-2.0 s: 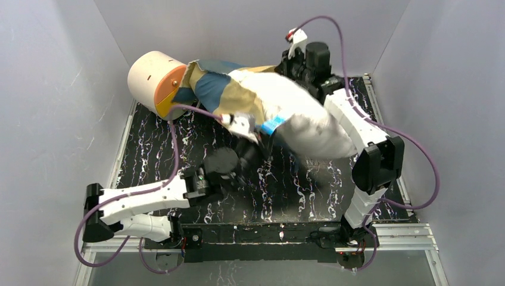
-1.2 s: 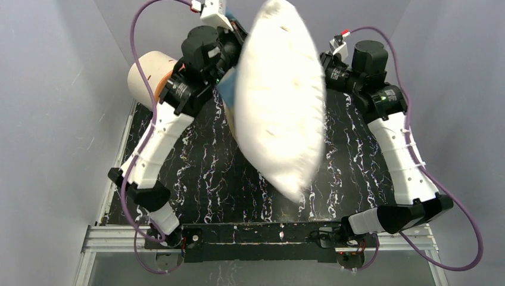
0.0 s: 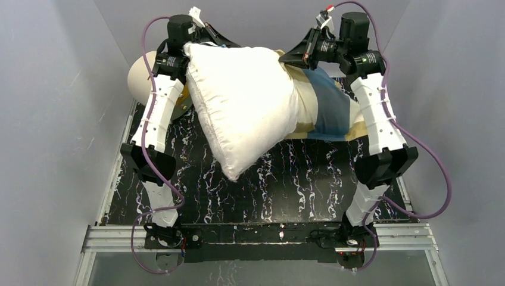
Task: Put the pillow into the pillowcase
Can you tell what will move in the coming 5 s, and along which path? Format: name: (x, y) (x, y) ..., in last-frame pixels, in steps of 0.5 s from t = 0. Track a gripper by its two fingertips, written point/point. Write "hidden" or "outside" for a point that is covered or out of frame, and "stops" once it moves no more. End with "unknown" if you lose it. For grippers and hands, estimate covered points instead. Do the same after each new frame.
white pillow: (245, 104) (238, 108) (233, 110) (234, 110) (235, 109) (237, 111) (241, 115) (245, 119) (246, 114) (237, 65) (234, 72)
blue, tan and cream pillowcase: (312, 101) (307, 112) (303, 118) (300, 109) (297, 99) (290, 87) (281, 74) (272, 63) (261, 68) (227, 114) (261, 128)
robot's left gripper: (240, 48)/(241, 47) (239, 68)/(240, 67) (239, 72)/(240, 71) (224, 80)/(225, 80) (213, 79)/(214, 78) (209, 86)/(210, 85) (211, 98)/(212, 98) (211, 112)/(212, 112) (227, 107)/(228, 106) outside (242, 14)/(242, 12)
robot's right gripper: (278, 59)/(278, 59) (279, 106)/(286, 108) (261, 91)/(277, 86) (216, 132)/(232, 114) (240, 103)/(240, 103) (265, 95)/(265, 95) (271, 103)/(282, 100) (284, 110)/(296, 108) (275, 102)/(275, 102) (264, 96)/(264, 96) (262, 85)/(262, 85)

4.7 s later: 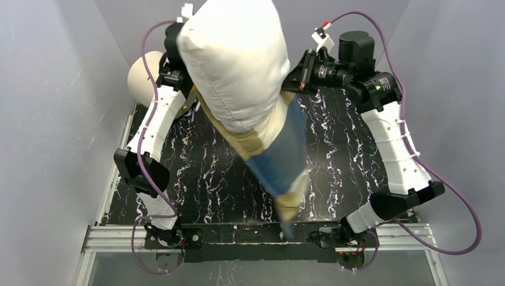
white pillow: (237, 70) (233, 74) (235, 75) (260, 78) (245, 90) (286, 80) (257, 68) (263, 98) (298, 104) (275, 127) (254, 162)
blue, tan and cream pillowcase: (264, 138) (258, 121) (266, 109) (294, 113) (281, 123) (278, 108) (301, 120) (245, 84) (255, 84) (289, 93) (310, 122)
robot's left gripper: (245, 31)/(245, 30) (244, 15)/(245, 14) (244, 27)/(245, 26) (245, 31)/(246, 30) (254, 43)/(255, 42) (247, 73)/(248, 72) (236, 49)/(237, 48) (239, 26)/(240, 25) (245, 62)/(246, 62) (241, 78)/(243, 78) (238, 123)/(239, 123)
robot's right gripper: (275, 85)/(275, 85) (265, 77)/(265, 77) (277, 78)/(277, 78) (285, 98)/(285, 98) (294, 78)/(294, 78) (292, 66)/(292, 66) (285, 64)/(285, 64) (282, 65)/(282, 65) (296, 51)/(296, 51) (304, 84)/(304, 84) (281, 110)/(298, 112)

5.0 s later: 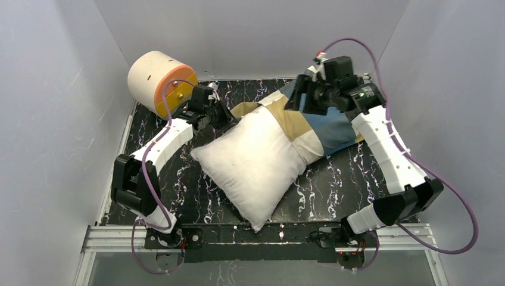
white pillow: (254, 162) (260, 160) (272, 157) (280, 166) (286, 173) (287, 173) (286, 171) (269, 158) (254, 148) stops
blue, tan and cream pillowcase: (309, 122) (313, 116) (308, 105) (302, 107) (297, 109) (293, 109) (292, 110) (293, 106) (292, 100) (287, 94) (286, 93)
robot's left gripper: (237, 124)/(239, 123) (234, 126)/(235, 126) (221, 142)/(223, 142) (215, 159)/(221, 158) (233, 126)/(244, 128) (266, 122)/(287, 134) (292, 154)/(309, 169) (256, 125)/(258, 126) (259, 131)/(261, 132) (259, 130)/(261, 130) (251, 127)/(267, 129)
robot's right gripper: (285, 108)/(302, 111) (241, 144)/(260, 130) (271, 125)/(271, 125) (282, 131)/(282, 131) (278, 154)/(284, 150) (305, 118)/(325, 123) (338, 119)/(352, 131) (324, 146)/(329, 151) (297, 138)/(304, 136) (288, 125)/(293, 123) (291, 119)/(293, 118)

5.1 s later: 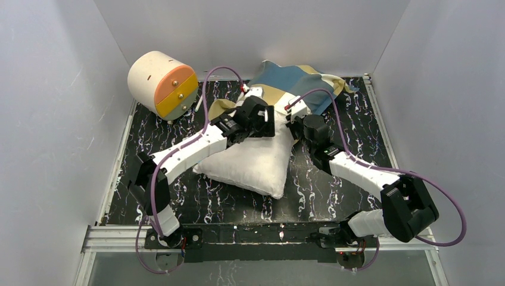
white pillow: (251, 150) (256, 149) (253, 147) (249, 143) (245, 141) (242, 139) (241, 140) (241, 143) (241, 145) stops
blue, tan and cream pillowcase: (286, 93) (283, 95) (282, 95) (284, 93) (290, 103) (296, 114) (299, 115) (299, 113) (300, 110) (296, 109) (296, 105)
robot's left gripper: (251, 127)/(271, 130) (263, 132)/(264, 132) (262, 128)/(263, 128) (256, 122)/(258, 121) (248, 124)/(249, 124) (225, 112)/(243, 109) (221, 119)/(240, 114) (231, 118)/(233, 118) stops
robot's right gripper: (290, 119)/(292, 118) (292, 118)/(299, 115) (288, 121)/(296, 116) (278, 118)/(278, 118) (269, 141)/(269, 141) (272, 102)/(280, 99) (262, 93)/(272, 91) (249, 97)/(259, 92) (252, 100)/(258, 95) (242, 99)/(242, 99) (231, 104)/(231, 104)

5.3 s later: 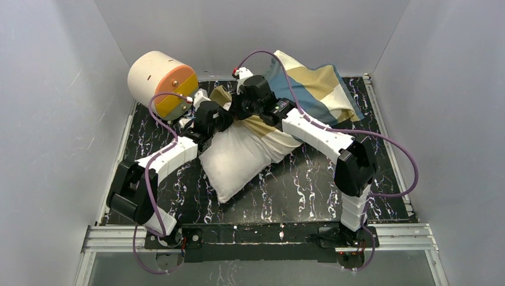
white pillow: (241, 148) (234, 149) (235, 159) (297, 177) (298, 179) (297, 178) (294, 169) (296, 157) (298, 147) (288, 139) (287, 132)
blue, tan and cream pillowcase: (298, 101) (292, 107) (284, 103) (283, 120) (285, 120) (288, 119) (281, 115) (262, 113) (246, 112) (239, 104) (240, 107)
robot's left gripper: (232, 116)/(234, 115) (211, 111)/(225, 107) (219, 134)/(228, 132) (254, 131)/(268, 130) (221, 134)/(240, 135) (243, 143)/(244, 143) (241, 142)/(242, 142) (240, 149)/(241, 149) (243, 145)/(244, 145) (244, 133)/(245, 133) (269, 125)/(270, 126)
robot's right gripper: (228, 112)/(228, 112) (246, 112)/(259, 108) (274, 150)/(289, 150) (293, 124)/(309, 126) (255, 147)/(277, 144) (279, 145)/(279, 145) (270, 129)/(270, 129) (261, 118)/(266, 119) (265, 128)/(283, 114) (256, 120)/(256, 120) (265, 94)/(265, 94)

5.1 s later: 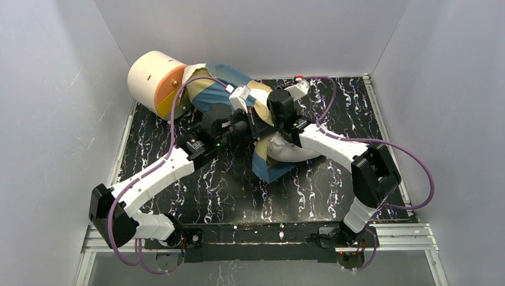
white pillow: (288, 130) (300, 148) (308, 167) (309, 172) (309, 175) (306, 175) (304, 175) (304, 175) (303, 175) (300, 172) (298, 169)
blue, tan and cream pillowcase: (241, 109) (254, 119) (262, 129) (259, 139) (255, 139) (253, 138) (253, 138) (253, 138) (253, 138) (267, 124) (278, 115)
robot's left gripper: (275, 130)/(276, 130) (307, 133)/(308, 133) (261, 181)/(264, 181) (258, 121)/(276, 127) (273, 121)/(289, 131) (293, 118)/(294, 119) (319, 125)/(320, 127) (287, 114)/(299, 128) (293, 112)/(296, 115) (320, 124)/(321, 126) (316, 120)/(318, 121)
robot's right gripper: (268, 94)/(268, 94) (307, 96)/(307, 96) (288, 137)/(290, 138) (297, 120)/(317, 123) (304, 138)/(307, 139) (303, 139)/(303, 139) (307, 130)/(307, 130) (308, 132)/(308, 132) (307, 134)/(307, 134) (307, 127)/(307, 127) (309, 119)/(313, 123)

